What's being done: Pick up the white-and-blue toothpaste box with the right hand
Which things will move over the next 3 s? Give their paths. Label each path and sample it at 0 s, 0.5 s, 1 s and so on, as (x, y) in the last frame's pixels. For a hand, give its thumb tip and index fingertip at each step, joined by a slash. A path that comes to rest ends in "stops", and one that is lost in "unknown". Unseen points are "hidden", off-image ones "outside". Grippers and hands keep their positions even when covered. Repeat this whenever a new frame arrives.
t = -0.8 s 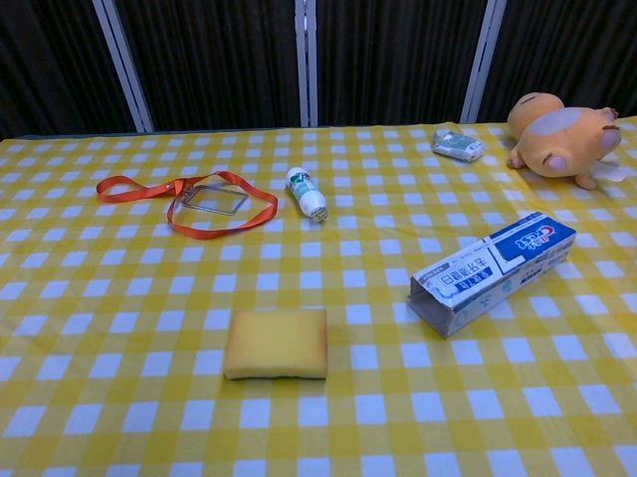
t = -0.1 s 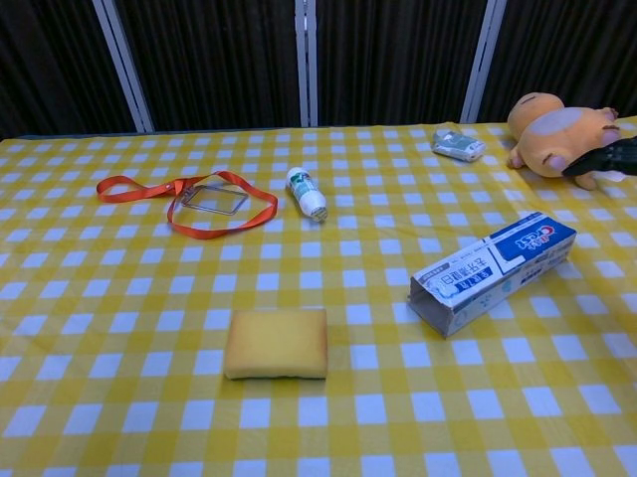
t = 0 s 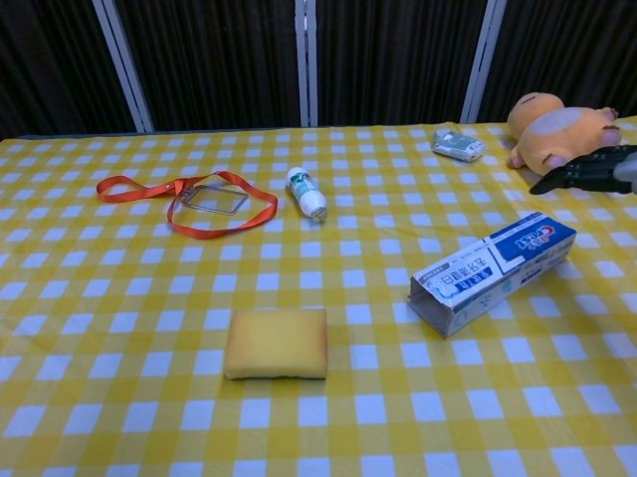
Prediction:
white-and-blue toothpaste box: (494, 273) (494, 273) (501, 278) (503, 204) (509, 83) (520, 22) (549, 118)
blue-and-white toothpaste tube: hidden hidden hidden hidden (428, 207) (399, 216) (372, 229)
small white bottle with green label: (307, 194) (307, 194) (307, 194) (307, 194) (307, 194) (292, 193) (283, 192)
right robot hand: (635, 268)/(530, 192) (553, 307)/(457, 241) (509, 291)/(462, 256) (514, 214)/(465, 182) (527, 76)/(478, 57) outside (581, 196)/(535, 160)

